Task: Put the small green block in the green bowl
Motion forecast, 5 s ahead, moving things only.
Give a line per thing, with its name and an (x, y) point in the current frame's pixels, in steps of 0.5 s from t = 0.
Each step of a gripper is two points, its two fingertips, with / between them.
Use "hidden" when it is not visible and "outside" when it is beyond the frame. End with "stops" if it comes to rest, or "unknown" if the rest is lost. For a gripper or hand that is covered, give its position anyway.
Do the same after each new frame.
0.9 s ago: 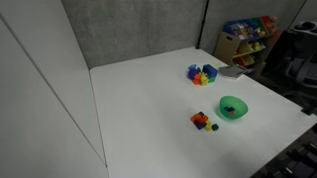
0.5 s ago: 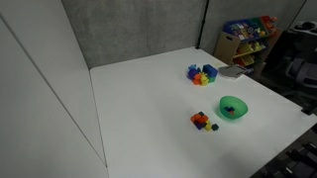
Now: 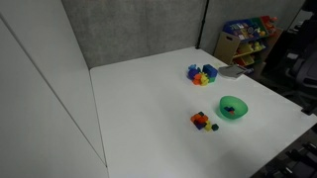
gripper: (299, 58)/(289, 67) (278, 74)/(267, 84) (264, 90)/(253, 100) (251, 102)/(241, 111) (246, 111)/(236, 119) (245, 114)/(235, 123) (237, 120)/(227, 128) (229, 124)/(220, 132) (222, 124)/(213, 132) (218, 125)/(212, 131) (216, 124)/(213, 126)

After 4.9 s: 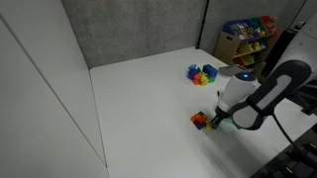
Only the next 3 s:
small dark green block: (214, 124) (217, 111) (226, 102) (234, 110) stops
gripper: (216, 125)/(213, 127) (219, 112)/(216, 115) (230, 102)/(227, 104) (239, 100)/(233, 103) (250, 94)/(237, 99) (263, 80)/(249, 85) (275, 65)/(259, 70)

